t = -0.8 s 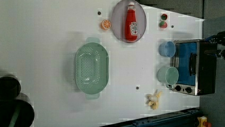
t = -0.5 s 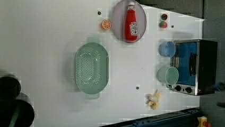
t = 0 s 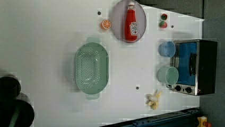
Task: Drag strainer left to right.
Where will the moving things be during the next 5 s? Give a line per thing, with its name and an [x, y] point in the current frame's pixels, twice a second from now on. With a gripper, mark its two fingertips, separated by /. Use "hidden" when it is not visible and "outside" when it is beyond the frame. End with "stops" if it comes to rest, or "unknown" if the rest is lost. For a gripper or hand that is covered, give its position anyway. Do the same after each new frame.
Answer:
green oval strainer: [92, 68] [92, 68] [92, 68] [92, 68] [92, 68] [92, 69] [97, 70] [107, 69] [117, 68] [127, 67] [138, 66]
black robot gripper: outside [156, 72]/[168, 87] [105, 80]/[117, 94] [101, 72]/[109, 88] [96, 65]/[100, 82] [98, 60]/[100, 77] [101, 64]/[104, 80] [111, 62]/[113, 78] [121, 60]/[123, 76] [131, 59]/[132, 74] [141, 58]/[142, 72]

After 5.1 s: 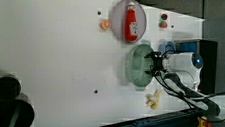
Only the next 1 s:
green oval strainer: [140, 66] [147, 67] [151, 68]
black robot gripper: [144, 58]/[145, 72] [150, 58]/[151, 72] [152, 60]/[154, 74]

